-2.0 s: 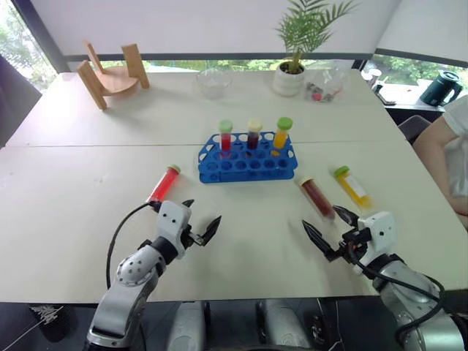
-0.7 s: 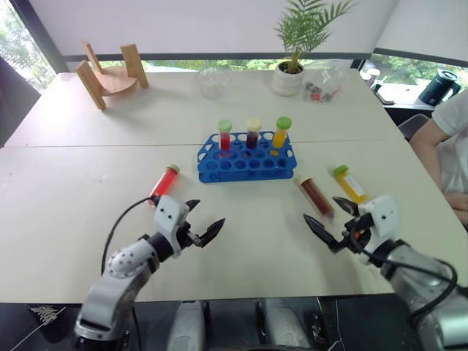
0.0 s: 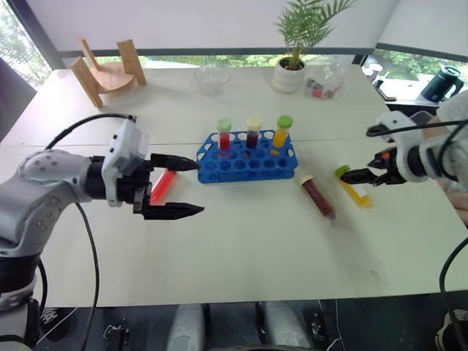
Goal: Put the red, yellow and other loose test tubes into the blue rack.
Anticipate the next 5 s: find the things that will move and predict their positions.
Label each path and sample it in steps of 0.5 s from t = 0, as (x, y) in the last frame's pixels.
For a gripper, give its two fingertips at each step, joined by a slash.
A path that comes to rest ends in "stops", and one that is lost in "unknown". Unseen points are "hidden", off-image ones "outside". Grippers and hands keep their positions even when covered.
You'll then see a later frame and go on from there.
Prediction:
yellow test tube with green cap: (353, 186) (353, 186) (352, 175) (296, 124) (282, 137) (284, 140) (279, 154) (282, 154) (283, 153) (281, 153) (279, 153)
brown test tube with cream cap: (317, 197) (317, 197) (317, 197) (317, 197) (317, 197) (317, 197) (317, 197) (317, 197) (311, 194) (282, 179) (249, 160)
left gripper: (200, 166)/(205, 208) (202, 165)/(207, 207) (198, 165)/(206, 205) (191, 154)/(203, 191) (193, 151)/(205, 189) (195, 152)/(208, 190) (195, 152)/(208, 190) (201, 158)/(214, 196) (202, 160)/(215, 198) (190, 159)/(204, 194) (178, 156)/(192, 189)
right gripper: (339, 178)/(350, 173) (338, 186)/(348, 179) (336, 172)/(342, 167) (287, 112)/(308, 108) (273, 127)/(292, 124) (276, 129)/(295, 127) (265, 143)/(287, 132) (285, 175)/(298, 166) (292, 194)/(301, 187) (267, 179)/(280, 170) (235, 158)/(256, 151)

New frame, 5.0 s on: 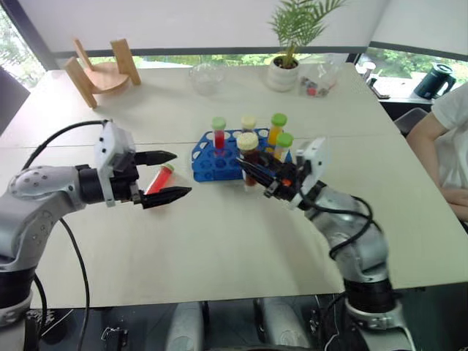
brown test tube with cream cap: (249, 160) (248, 151) (248, 142) (248, 142) (248, 146) (249, 154) (249, 154) (249, 154) (253, 154) stops
red test tube with green cap: (157, 187) (157, 187) (157, 187) (157, 187) (157, 187) (157, 187) (157, 187) (159, 182) (167, 157) (181, 113) (199, 123)
left gripper: (178, 156)/(192, 189) (179, 154)/(194, 187) (180, 151)/(195, 184) (181, 152)/(195, 184) (181, 153)/(196, 185) (176, 153)/(193, 182) (158, 151)/(177, 168) (170, 169)/(178, 173) (174, 151)/(180, 154) (178, 109)/(189, 114) (196, 119)/(207, 124)
right gripper: (235, 158)/(256, 151) (236, 148)/(256, 142) (237, 138)/(255, 134) (239, 135)/(256, 131) (237, 139)/(257, 133) (234, 161)/(259, 144) (247, 212)/(257, 176) (261, 216)/(259, 173) (263, 215)/(264, 174) (264, 214)/(271, 177) (260, 209)/(270, 172)

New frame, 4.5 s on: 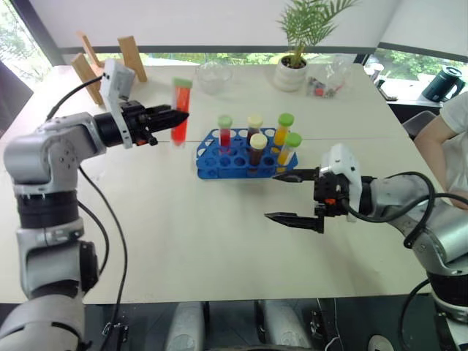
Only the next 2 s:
red test tube with green cap: (181, 113) (199, 123) (217, 133) (227, 142) (227, 147)
left gripper: (178, 109)/(189, 114) (196, 119)/(207, 124) (213, 129)/(224, 135) (223, 136)/(236, 144) (222, 141)/(237, 151)
right gripper: (264, 214)/(271, 177) (260, 209)/(270, 172) (257, 204)/(269, 167) (254, 200)/(268, 164) (254, 200)/(268, 164)

